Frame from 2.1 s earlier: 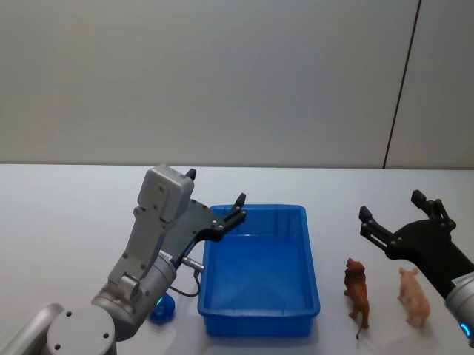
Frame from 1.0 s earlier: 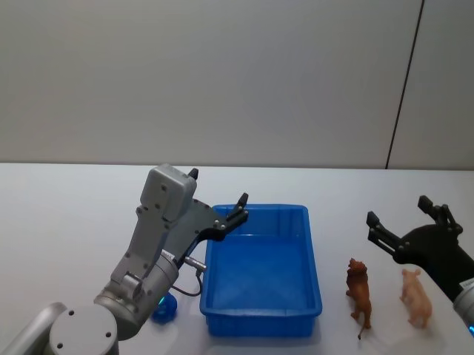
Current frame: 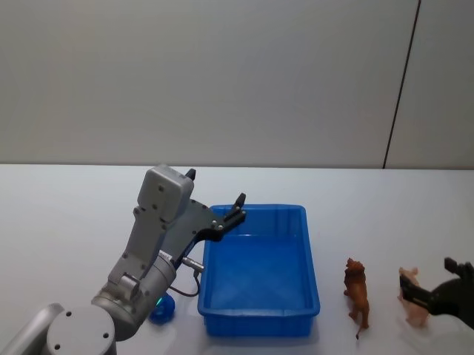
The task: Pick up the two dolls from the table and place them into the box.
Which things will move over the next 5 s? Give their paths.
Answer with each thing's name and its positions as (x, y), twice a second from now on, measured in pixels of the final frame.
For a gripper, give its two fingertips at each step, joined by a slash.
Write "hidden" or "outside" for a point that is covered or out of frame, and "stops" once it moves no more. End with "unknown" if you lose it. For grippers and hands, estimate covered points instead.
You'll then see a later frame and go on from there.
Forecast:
pink toy pig: (414, 297) (414, 297) (414, 297) (409, 288) (406, 259) (377, 234) (321, 242) (275, 281) (257, 297) stops
robot's right gripper: (402, 281)/(444, 264) (402, 304)/(442, 287) (397, 313)/(428, 300) (402, 307)/(416, 301) (401, 275)/(416, 268) (374, 250)/(388, 240) (318, 264)/(329, 251) (275, 283)/(294, 260) (275, 278)/(305, 246) (310, 277)/(344, 249) (338, 290)/(374, 266)

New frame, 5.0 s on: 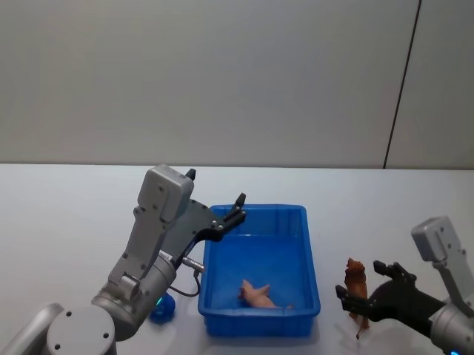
brown toy lion: (357, 291) (357, 291) (357, 291) (357, 277) (354, 257) (336, 238) (304, 237) (263, 259) (255, 253) stops
robot's left gripper: (191, 175)/(237, 199) (191, 175)/(237, 199) (191, 175)/(237, 199) (191, 175)/(237, 199) (191, 175)/(237, 199) (191, 175)/(237, 199) (191, 175)/(237, 199) (191, 175)/(237, 199) (191, 175)/(237, 199) (188, 178)/(235, 201) (157, 205)/(204, 227)
robot's right gripper: (338, 290)/(374, 266) (340, 309)/(374, 287) (337, 315)/(366, 299) (350, 296)/(363, 290) (354, 268)/(366, 263) (333, 245)/(345, 238) (302, 244)/(313, 237) (282, 250)/(308, 233) (305, 246)/(340, 224) (330, 254)/(365, 230) (337, 256)/(372, 231)

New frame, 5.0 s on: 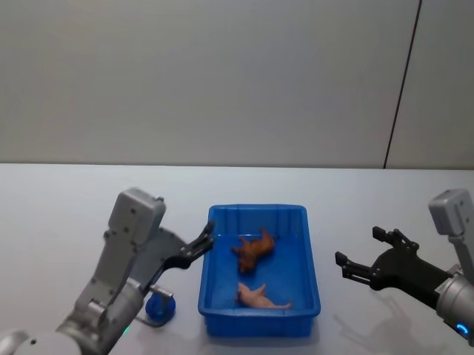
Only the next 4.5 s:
small blue toy: (161, 307) (161, 307) (161, 307) (161, 307) (162, 305) (165, 302) (166, 298) (170, 280) (190, 240) (221, 226)
robot's left gripper: (157, 205)/(204, 227) (139, 246)/(183, 268) (135, 276)/(176, 298) (131, 292)/(170, 313) (140, 302)/(161, 314) (148, 310)/(153, 313) (150, 312)/(152, 313) (153, 288)/(155, 289) (175, 245)/(177, 246) (211, 230)/(220, 236)

